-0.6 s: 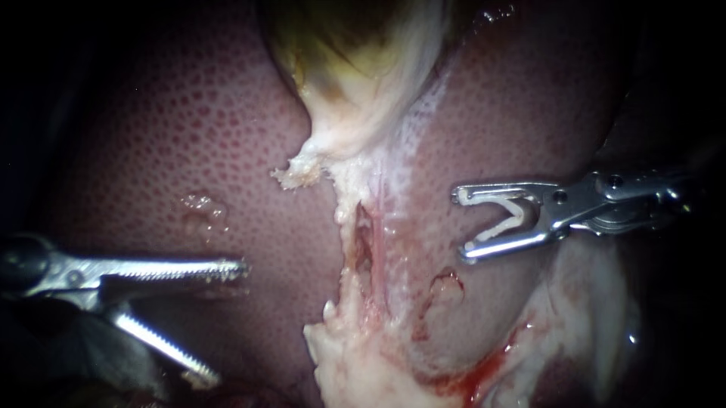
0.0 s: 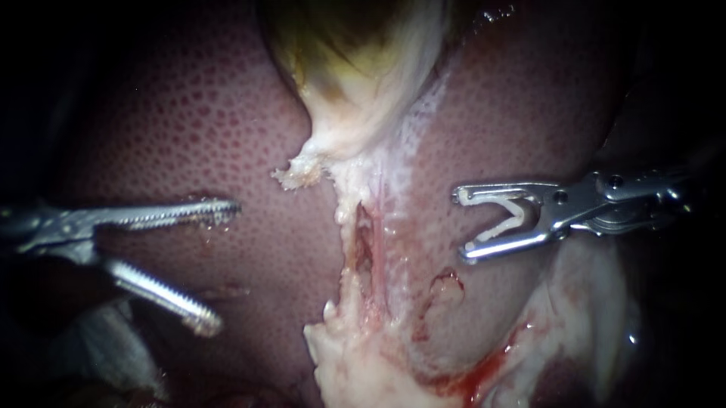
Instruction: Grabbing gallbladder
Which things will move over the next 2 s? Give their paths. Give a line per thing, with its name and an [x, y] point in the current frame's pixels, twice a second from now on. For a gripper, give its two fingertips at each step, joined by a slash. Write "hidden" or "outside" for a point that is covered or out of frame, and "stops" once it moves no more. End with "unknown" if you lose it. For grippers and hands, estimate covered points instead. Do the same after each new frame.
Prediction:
left gripper: [238, 210]/[217, 328] [277, 128]/[261, 242] [307, 141]/[300, 204] [309, 165]/[312, 185] [302, 162]/[303, 175]

